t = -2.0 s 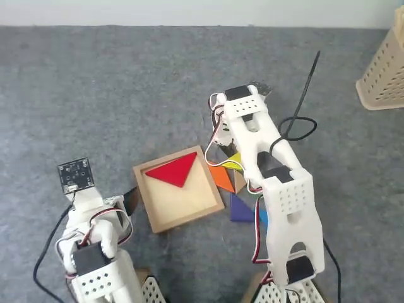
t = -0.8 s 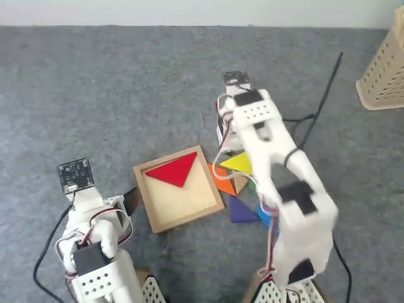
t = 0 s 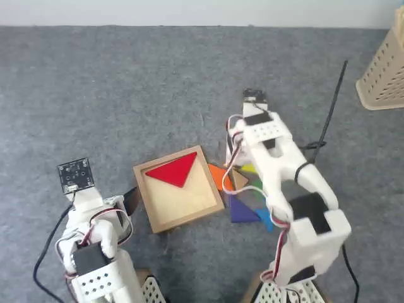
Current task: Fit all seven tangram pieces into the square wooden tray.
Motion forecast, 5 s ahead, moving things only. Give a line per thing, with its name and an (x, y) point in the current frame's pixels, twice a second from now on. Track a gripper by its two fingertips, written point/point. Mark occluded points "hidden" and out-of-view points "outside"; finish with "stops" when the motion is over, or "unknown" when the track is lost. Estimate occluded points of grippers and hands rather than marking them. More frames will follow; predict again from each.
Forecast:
large yellow triangle: (256, 165) (254, 151) (254, 152) (254, 153) (254, 156) (254, 158) (254, 159) (255, 159) (256, 158) (258, 150) (223, 165)
right gripper: (241, 168)/(264, 165) (249, 155)/(269, 153) (246, 149)/(268, 152) (245, 145)/(267, 152) (249, 146)/(269, 150) (246, 151)/(267, 151) (243, 156)/(266, 153) (243, 157)/(265, 158) (244, 156)/(266, 158) (247, 146)/(268, 148) (215, 161)/(234, 156)

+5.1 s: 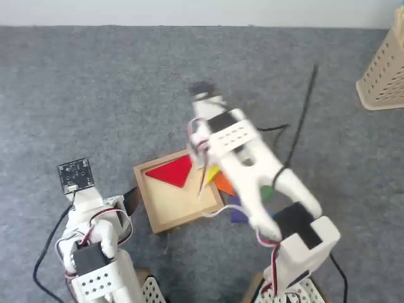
square wooden tray: (179, 189) (179, 189) (179, 189) (179, 189) (179, 189) (179, 189) (182, 188) (217, 172) (209, 175) (201, 177) (199, 177)
large red triangle: (174, 170) (174, 170) (174, 170) (174, 170) (174, 170) (175, 170) (176, 169) (211, 154) (206, 156) (200, 157) (198, 158)
large yellow triangle: (216, 168) (177, 187) (178, 187) (178, 186) (178, 186) (178, 186) (180, 186) (212, 171) (205, 172) (193, 175) (192, 175)
orange parallelogram: (222, 179) (222, 179) hidden (222, 179) (222, 179) (222, 179) (225, 184) (254, 172) hidden (243, 180) (249, 177)
green square: (263, 187) (263, 187) (263, 187) (263, 187) hidden (263, 187) (263, 187) (278, 189) stops
medium purple triangle: (240, 212) (240, 212) (240, 212) (240, 212) (240, 212) (240, 212) (240, 213) (251, 216) stops
right gripper: (208, 163)/(227, 157) (172, 191)/(189, 180) (169, 194)/(191, 181) (182, 182)/(205, 172) (210, 167)/(229, 160) (206, 174)/(224, 166) (211, 176)/(222, 172) (247, 162)/(256, 160) (236, 167)/(245, 163) (230, 172)/(239, 169) (247, 159)/(256, 157)

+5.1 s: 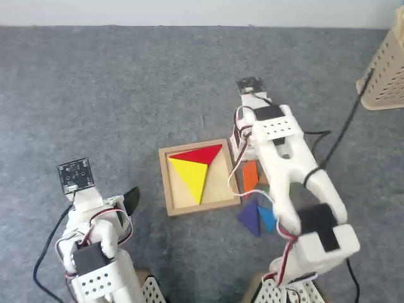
large yellow triangle: (193, 175) (192, 175) (185, 177) (182, 177) (182, 177) (179, 180) stops
orange parallelogram: (251, 177) (251, 177) (251, 177) (251, 177) hidden (251, 177) (251, 177) (251, 177) (251, 177) (250, 177) (242, 174)
right gripper: (251, 156)/(261, 154) (213, 176)/(220, 173) (202, 182)/(208, 179) (210, 168)/(215, 166) (205, 168)/(211, 165) (202, 179)/(208, 176) (233, 176)/(241, 173) (254, 178)/(267, 175) (244, 176)/(262, 171) (241, 179)/(258, 174) (234, 177)/(249, 172)

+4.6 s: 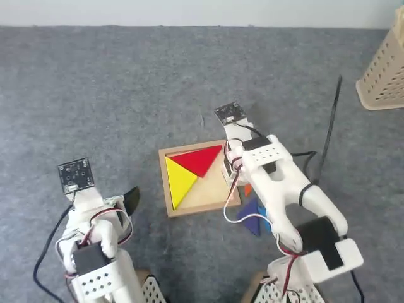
orange parallelogram: (250, 177) (240, 173) (231, 170) (221, 166) (221, 166) (222, 166) (222, 166) (222, 166) stops
right gripper: (241, 181)/(258, 175) (232, 177)/(247, 171) (222, 173)/(237, 167) (213, 169)/(227, 163) (216, 168)/(229, 163) (219, 167)/(231, 163) (220, 166)/(232, 162) (220, 166)/(230, 163) (220, 167)/(228, 163) (218, 167)/(225, 164) (214, 170)/(222, 166)

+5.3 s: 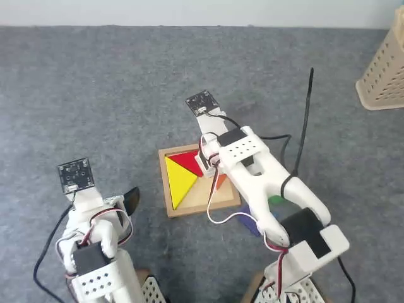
right gripper: (213, 171)/(220, 168) (213, 165)/(221, 162) (250, 148)/(258, 145) (266, 184)/(274, 179) (263, 182)/(277, 177) (262, 182)/(278, 179) (262, 182)/(277, 181) (265, 166)/(278, 165) (272, 173)/(282, 166) (269, 183)/(276, 170) (262, 186)/(268, 173)

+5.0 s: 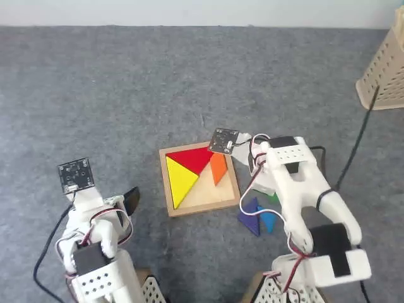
right gripper: (264, 186)/(269, 174) (242, 180)/(249, 170) (220, 173)/(230, 166) (204, 170)/(216, 166) (199, 173)/(212, 170) (206, 177)/(217, 173) (213, 181)/(222, 177) (218, 184)/(225, 179) (223, 181)/(229, 176) (270, 188)/(280, 180) (270, 195)/(284, 183)

